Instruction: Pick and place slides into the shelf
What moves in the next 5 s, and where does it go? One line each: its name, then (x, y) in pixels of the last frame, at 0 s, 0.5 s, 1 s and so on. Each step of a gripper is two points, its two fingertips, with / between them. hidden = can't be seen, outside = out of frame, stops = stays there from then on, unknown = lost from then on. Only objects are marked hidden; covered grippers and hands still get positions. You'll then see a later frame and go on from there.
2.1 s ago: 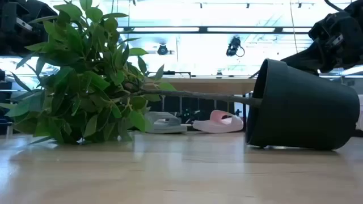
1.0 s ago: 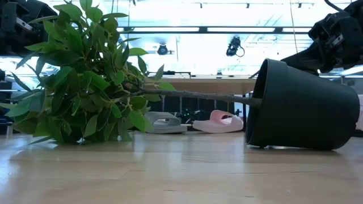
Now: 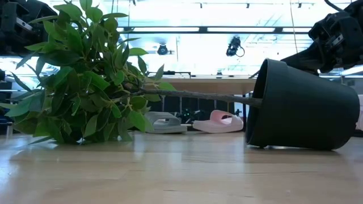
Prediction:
robot's left gripper: (96, 48)/(95, 47) (96, 48)/(95, 47) (96, 48)/(95, 47) (96, 48)/(95, 47) (96, 47)/(95, 46) (96, 47)/(95, 46) (96, 47)/(95, 46) (96, 47)/(95, 45) (96, 24)/(95, 22) (109, 21)/(108, 19) (114, 28)/(113, 26)
robot's right gripper: (281, 64)/(281, 64) (281, 64)/(281, 64) (281, 64)/(281, 64) (281, 64)/(281, 64) (281, 64)/(281, 64) (281, 63)/(281, 64) (295, 62)/(295, 62) (295, 36)/(295, 37) (298, 26)/(298, 27) (291, 53)/(291, 53) (283, 70)/(283, 70)

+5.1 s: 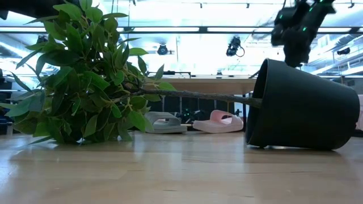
robot's left gripper: (114, 30)/(114, 28) (114, 33)/(113, 31) (114, 35)/(113, 32) (113, 35)/(113, 33) (113, 36)/(113, 33) (113, 37)/(112, 34) (113, 37)/(112, 34) (113, 37)/(113, 34) (113, 37)/(112, 34) (112, 40)/(111, 37) (112, 41)/(111, 38)
robot's right gripper: (282, 76)/(282, 77) (279, 96)/(282, 99) (281, 105)/(288, 109) (275, 110)/(282, 115) (276, 111)/(284, 116) (275, 110)/(283, 116) (277, 112)/(284, 117) (281, 115)/(282, 116) (279, 114)/(282, 115) (280, 108)/(288, 115) (278, 111)/(285, 117)

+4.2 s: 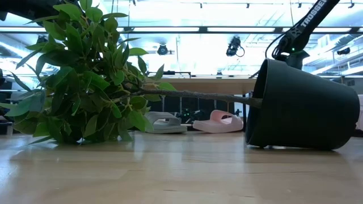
beige slide sandal: hidden hidden hidden hidden hidden (291, 69) (263, 43) (240, 41) (234, 59) (236, 66) (237, 68)
robot's left gripper: (113, 37)/(112, 34) (112, 40)/(111, 38) (111, 42)/(111, 39) stops
robot's right gripper: (282, 111)/(286, 114) (280, 109)/(287, 117) (282, 115)/(288, 120) (284, 119)/(284, 119) (289, 104)/(289, 104) (285, 67)/(285, 67) (264, 18)/(264, 18) (237, 24)/(237, 24) (232, 47)/(232, 47) (236, 53)/(236, 53) (238, 57)/(238, 57)

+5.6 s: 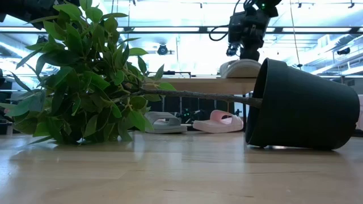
robot's left gripper: (110, 44)/(109, 41) (110, 44)/(109, 41) (111, 43)/(111, 41) (119, 15)/(120, 13) (140, 36)/(141, 35) (142, 69)/(143, 69) (143, 85)/(144, 85) (143, 87)/(144, 86) (142, 99)/(143, 98) (142, 99)/(143, 99) (145, 105)/(145, 104)
robot's right gripper: (244, 64)/(243, 66) (245, 62)/(244, 68) (244, 45)/(243, 52) (247, 14)/(242, 25) (251, 6)/(244, 18) (238, 17)/(233, 27) (228, 16)/(220, 25) (227, 16)/(219, 24) (211, 26)/(210, 31) (199, 36)/(200, 43) (196, 49)/(197, 56)

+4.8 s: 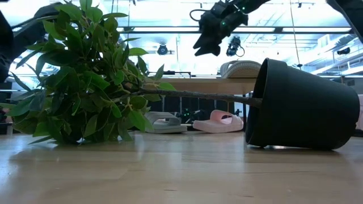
gray slide sandal: (162, 123) (162, 123) (162, 123) (162, 123) (162, 123) (162, 123) (162, 123) (165, 123) (165, 123) (162, 120) (159, 115)
leafy plant in black pot: (180, 91) (181, 91) (181, 91) (181, 91) (179, 90) (178, 90) (181, 90) (196, 89) (209, 89) stops
robot's left gripper: (141, 105)/(141, 105) (148, 104)/(148, 104) (145, 112)/(147, 108) (143, 113)/(148, 107) (140, 121)/(145, 114) (142, 124)/(146, 117) (144, 122)/(148, 115) (148, 122)/(151, 115) (149, 126)/(151, 121) (148, 124)/(148, 123) (146, 105)/(146, 105)

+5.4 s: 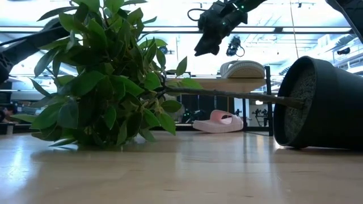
gray slide sandal: (161, 110) (159, 94) (159, 66) (172, 51) (182, 41) (189, 25) (196, 40) (196, 50) (196, 53) (196, 57) (196, 61)
robot's left gripper: (146, 88)/(146, 88) (148, 65)/(148, 65) (147, 45)/(147, 45) (157, 33)/(157, 33) (164, 27)/(164, 27) (169, 22)/(169, 22) (175, 39)/(175, 38) (177, 38)/(177, 38) (178, 51)/(178, 51) (179, 52)/(179, 52) (181, 60)/(181, 60)
robot's right gripper: (196, 50)/(196, 55) (193, 49)/(194, 48) (199, 27)/(199, 27) (213, 5)/(213, 5) (224, 9)/(224, 9) (226, 2)/(226, 2) outside outside (220, 2)/(220, 2) (213, 11)/(213, 11) (211, 13)/(211, 13)

